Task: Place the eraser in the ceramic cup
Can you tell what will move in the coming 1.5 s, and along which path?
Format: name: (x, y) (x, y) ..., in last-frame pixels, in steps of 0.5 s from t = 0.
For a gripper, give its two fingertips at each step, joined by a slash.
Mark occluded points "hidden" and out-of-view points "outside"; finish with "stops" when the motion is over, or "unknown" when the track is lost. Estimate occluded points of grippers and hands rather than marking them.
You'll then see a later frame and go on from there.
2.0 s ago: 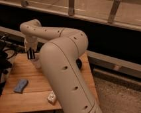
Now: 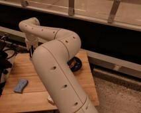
black eraser with white stripes: (33, 51) (33, 53) (32, 57) (33, 56)
robot's right gripper: (30, 51)/(33, 51) (32, 54)/(37, 54) (26, 58)/(39, 57) (25, 57)/(40, 56)

